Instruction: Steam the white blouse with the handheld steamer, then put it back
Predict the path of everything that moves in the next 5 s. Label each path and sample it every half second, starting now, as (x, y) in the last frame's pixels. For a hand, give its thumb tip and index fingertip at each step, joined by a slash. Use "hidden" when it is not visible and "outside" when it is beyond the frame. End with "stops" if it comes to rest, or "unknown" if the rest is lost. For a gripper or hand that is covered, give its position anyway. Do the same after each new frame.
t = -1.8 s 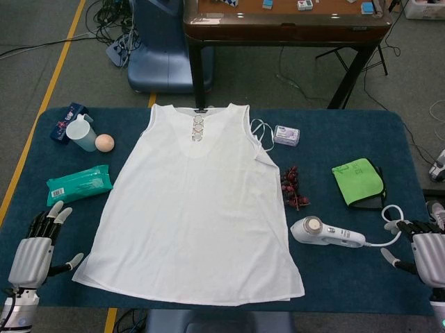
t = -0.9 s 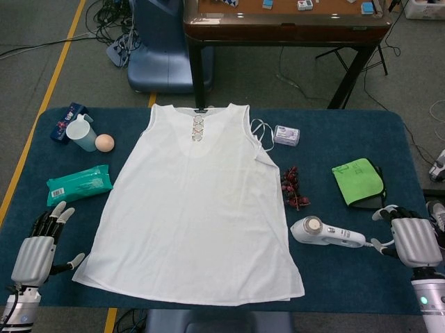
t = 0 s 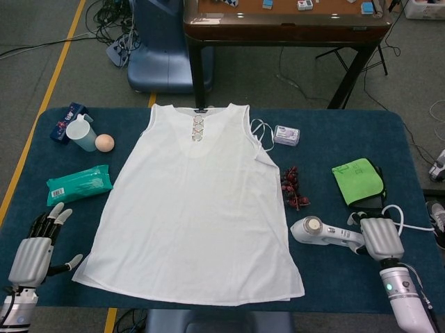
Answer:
white handheld steamer: (325, 233) (325, 233) (324, 232) (323, 232) (322, 231) (321, 229) (319, 225) (301, 217) (270, 208) (249, 212) (233, 218)
left robot hand: (81, 255)/(71, 210) (79, 255)/(69, 210) (77, 256)/(67, 211) (78, 256)/(67, 211) (79, 255)/(68, 210) (80, 254)/(69, 209) (85, 252)/(78, 207) (109, 255)/(119, 212) (134, 269)/(157, 232) (157, 275)/(174, 240) (175, 278)/(184, 244)
right robot hand: (349, 243)/(349, 223) (341, 244)/(339, 223) (335, 241)/(334, 225) (331, 239)/(330, 224) (328, 239)/(328, 223) (327, 238)/(327, 221) (326, 234)/(326, 217) (310, 226)/(308, 209) (279, 217)/(277, 199) (257, 219)/(253, 202) (241, 224)/(235, 207)

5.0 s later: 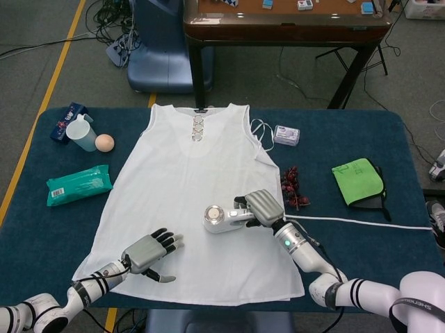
white handheld steamer: (233, 218) (227, 220) (224, 233) (224, 241) (239, 224) (237, 229) (236, 249) (243, 246) (246, 239) (243, 249) (244, 264)
right robot hand: (241, 224)/(235, 207) (234, 226)/(228, 210) (233, 239)/(225, 223) (235, 247)/(224, 230) (249, 230)/(241, 213) (247, 234)/(239, 218) (247, 254)/(237, 237) (254, 250)/(244, 234) (256, 241)/(247, 225) (253, 251)/(243, 236) (255, 266)/(243, 250)

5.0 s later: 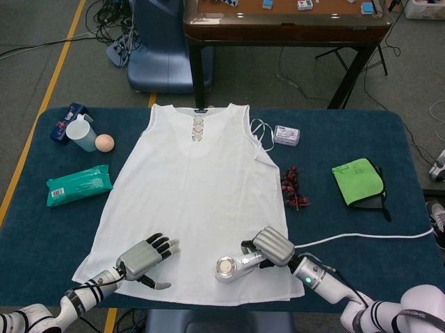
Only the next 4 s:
white handheld steamer: (244, 264) (261, 259) (284, 251) (317, 238) (338, 233) (339, 237) stops
left robot hand: (170, 284)/(179, 248) (171, 284)/(180, 248) (171, 283)/(180, 247) (168, 271)/(175, 233) (162, 257)/(167, 218) (159, 258)/(165, 220) (155, 254)/(159, 215) (137, 241)/(135, 199) (81, 242)/(69, 197)
right robot hand: (255, 266)/(243, 250) (273, 263)/(262, 247) (295, 256)/(287, 238) (327, 246)/(323, 227) (348, 243)/(347, 224) (347, 245)/(345, 223) (347, 247)/(344, 215) (349, 245)/(346, 209) (378, 239)/(381, 209)

